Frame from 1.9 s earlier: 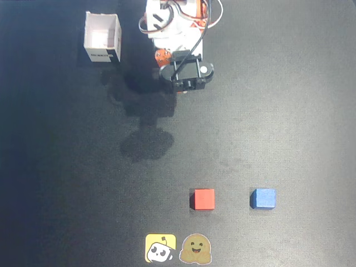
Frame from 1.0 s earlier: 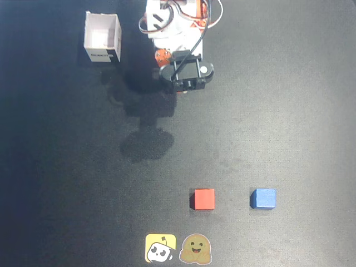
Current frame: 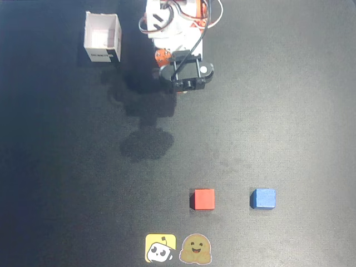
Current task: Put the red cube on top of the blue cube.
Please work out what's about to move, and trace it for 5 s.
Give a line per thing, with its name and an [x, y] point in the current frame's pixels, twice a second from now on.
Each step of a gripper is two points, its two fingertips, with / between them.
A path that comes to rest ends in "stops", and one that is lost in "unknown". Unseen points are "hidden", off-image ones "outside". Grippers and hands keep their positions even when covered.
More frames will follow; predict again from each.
gripper: [181, 91]/[181, 91] [181, 91]/[181, 91] [183, 90]/[183, 90] [185, 98]/[182, 99] [193, 132]/[182, 133] [207, 157]/[186, 160] [211, 175]/[188, 179] [212, 188]/[190, 191] [216, 196]/[194, 198] [216, 200]/[194, 201] [216, 201]/[201, 202]

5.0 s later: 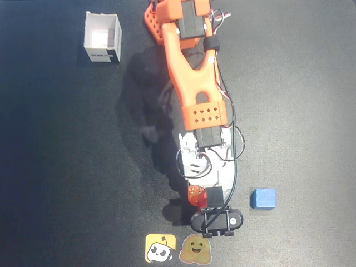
red cube: [207, 199] [204, 196] [212, 189] [236, 184] [257, 183] [269, 184] [266, 183] [264, 185] [265, 186] [266, 187] [266, 189]
gripper: [216, 201]/[201, 202] [213, 198]/[199, 198] [215, 190]/[200, 191] [245, 186]/[229, 189] [271, 186]/[256, 190] [279, 185]/[264, 190] [276, 182]/[261, 186] [277, 189]/[261, 191] [277, 188]/[262, 190] [275, 188]/[260, 190] [279, 193]/[263, 195]

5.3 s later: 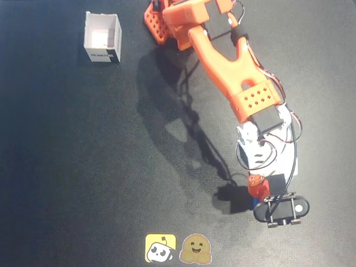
gripper: [278, 193]/[262, 195] [274, 194]/[259, 196] [275, 196]/[258, 197] [276, 196]/[257, 197] [281, 195]/[256, 196] [284, 194]/[259, 195] [284, 194]/[259, 195] [288, 191]/[262, 192] [260, 161]/[249, 163] [205, 126]/[205, 126] [180, 110]/[180, 110]

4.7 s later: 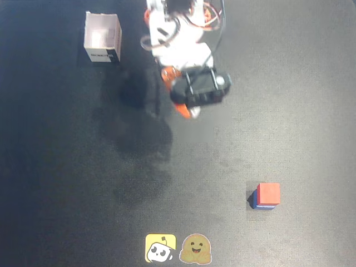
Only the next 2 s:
gripper: [191, 118]/[191, 118] [178, 107]/[178, 107] [178, 103]/[178, 103] [178, 91]/[178, 91] [179, 91]/[179, 91]

